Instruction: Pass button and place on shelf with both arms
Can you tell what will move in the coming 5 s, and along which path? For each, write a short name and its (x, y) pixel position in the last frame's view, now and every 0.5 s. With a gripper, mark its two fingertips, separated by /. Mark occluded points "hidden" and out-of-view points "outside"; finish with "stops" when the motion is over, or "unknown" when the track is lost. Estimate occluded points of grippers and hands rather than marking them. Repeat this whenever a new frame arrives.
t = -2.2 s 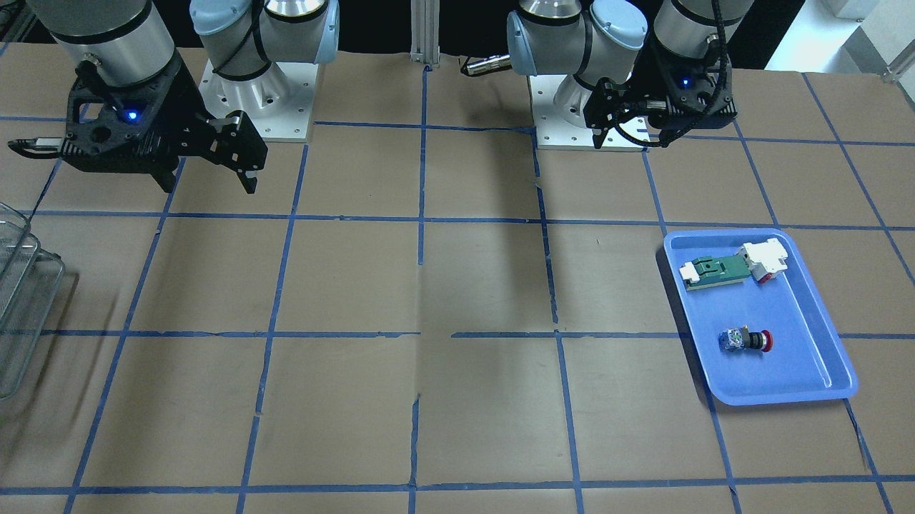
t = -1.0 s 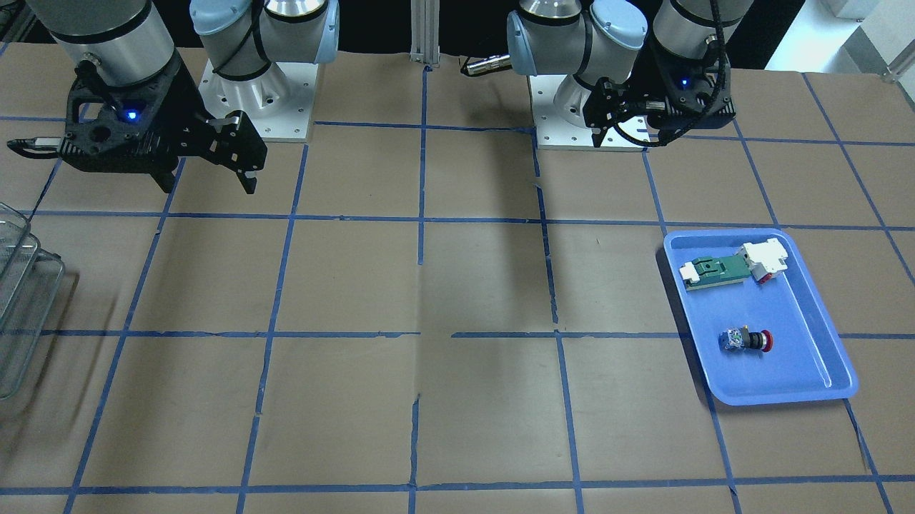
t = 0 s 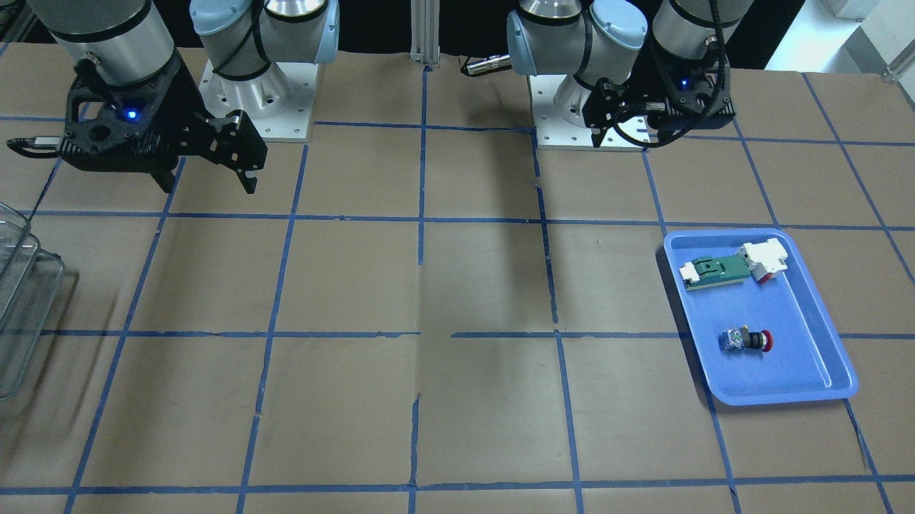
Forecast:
robot's left gripper: (657, 142)/(597, 144) (657, 144)/(597, 146) (706, 163)/(652, 175) (799, 180)/(776, 212) (815, 217)/(825, 260) (796, 269)/(819, 314) (786, 298)/(813, 343) (766, 309)/(790, 354) (759, 316)/(780, 360) (756, 320)/(776, 363) (752, 324)/(768, 360)

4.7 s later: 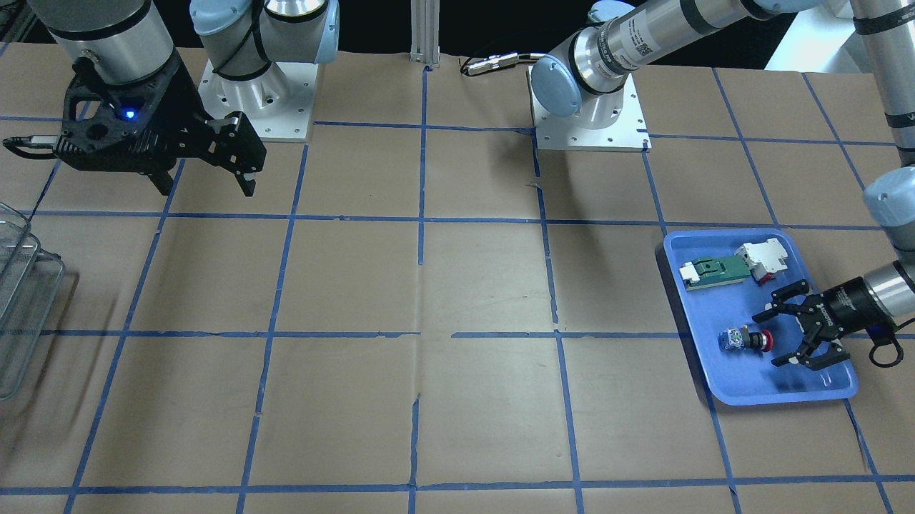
red-capped push button: (746, 340) (746, 340) (746, 339) (747, 335) (696, 326) (624, 314) (533, 286) (436, 255) (367, 232) (354, 225) (341, 218)
robot's left gripper: (755, 320)/(774, 363) (751, 327)/(764, 358) (750, 332)/(759, 351) (754, 330)/(762, 349) (733, 328)/(742, 350) (634, 311)/(640, 337) (516, 263)/(518, 290) (427, 237)/(427, 264) (382, 230)/(381, 256) (364, 220)/(363, 246) (358, 214)/(356, 240)
robot's right gripper: (248, 191)/(172, 189) (248, 191)/(172, 189) (248, 191)/(172, 189) (248, 191)/(172, 189) (248, 190)/(172, 189) (250, 187)/(173, 193) (254, 177)/(180, 206) (252, 166)/(197, 219) (263, 157)/(240, 217) (279, 150)/(272, 209) (294, 165)/(285, 226)

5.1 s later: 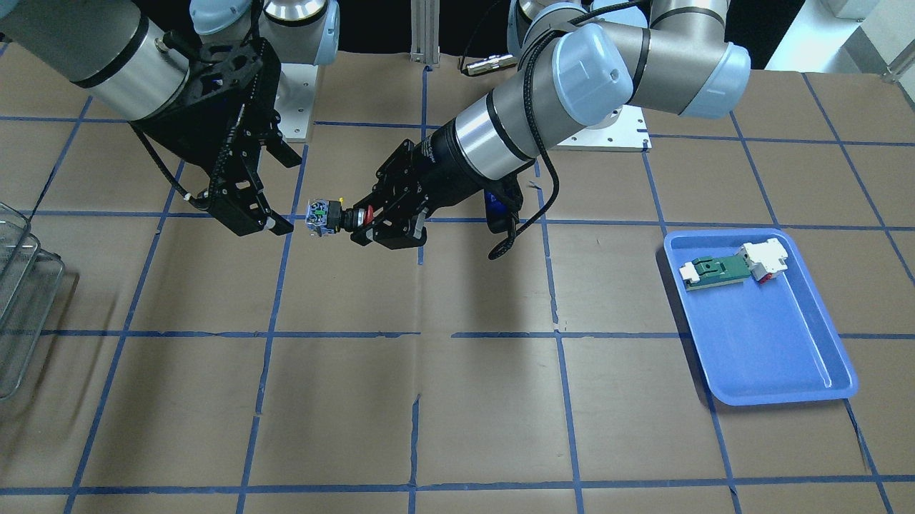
red-capped push button: (339, 217) (338, 214) (337, 211) (336, 209) (336, 206) (336, 206) (307, 216) (274, 228) hidden hidden hidden
robot's left gripper: (358, 214)/(356, 240) (357, 213)/(355, 238) (356, 209)/(354, 235) (355, 206)/(354, 231) (355, 204)/(353, 229) (355, 203)/(353, 232) (361, 182)/(356, 239) (428, 228)/(428, 281) (570, 265)/(558, 310) (642, 219)/(599, 244) (647, 180)/(598, 200)
robot's right gripper: (297, 166)/(288, 228) (319, 174)/(309, 236) (323, 179)/(314, 241) (327, 186)/(321, 236) (326, 197)/(323, 225) (326, 196)/(323, 223) (318, 200)/(315, 228) (204, 230)/(193, 258) (23, 243)/(4, 270) outside outside

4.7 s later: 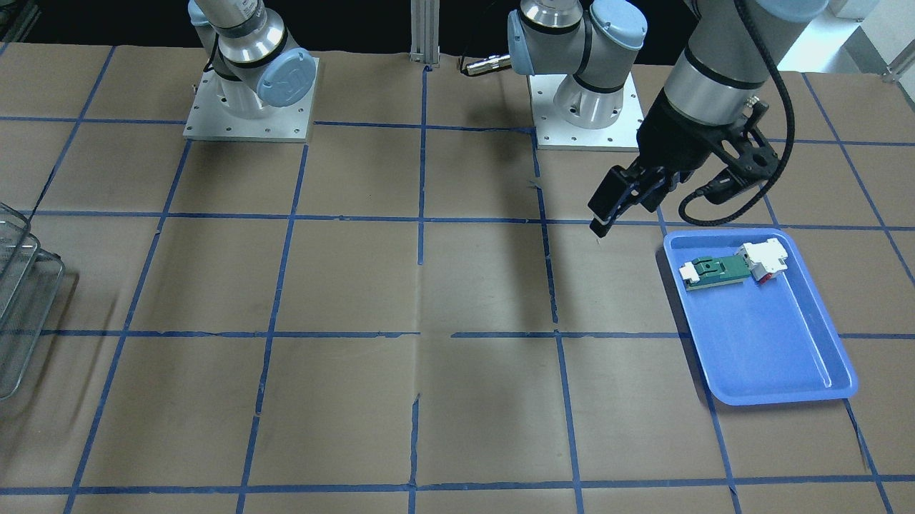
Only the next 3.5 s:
robot's left gripper: (645, 201)/(598, 223) (652, 177)/(601, 195) (659, 162)/(598, 167) (667, 146)/(604, 148) (671, 152)/(609, 152) (668, 154)/(607, 154) (666, 149)/(605, 148) (664, 144)/(603, 143)
robot's right gripper: outside outside outside outside (74, 196)/(3, 249) (214, 186)/(135, 220) (241, 196)/(157, 210) (243, 192)/(164, 194)

